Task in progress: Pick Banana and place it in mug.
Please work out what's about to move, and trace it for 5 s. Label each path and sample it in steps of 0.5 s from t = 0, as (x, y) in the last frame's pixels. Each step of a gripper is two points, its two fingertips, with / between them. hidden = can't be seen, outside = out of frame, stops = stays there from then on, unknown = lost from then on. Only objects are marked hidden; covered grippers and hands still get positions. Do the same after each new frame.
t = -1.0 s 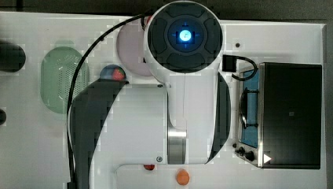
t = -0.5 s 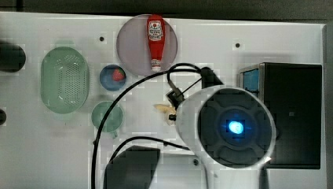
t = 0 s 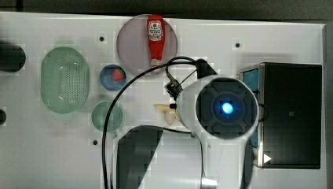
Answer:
peeled toy banana: (167, 112) (167, 112) hidden hidden hidden hidden hidden hidden (98, 109) (96, 112) (110, 119)
gripper: (199, 119)/(176, 94) (193, 102)/(170, 91) (189, 115)/(168, 110) (183, 113)/(162, 111) (178, 119)/(167, 118) (180, 101)/(168, 99) (178, 98)/(163, 96) (133, 103)/(116, 101) (87, 122)/(73, 118) (101, 120)/(90, 115) (114, 125)/(97, 118)

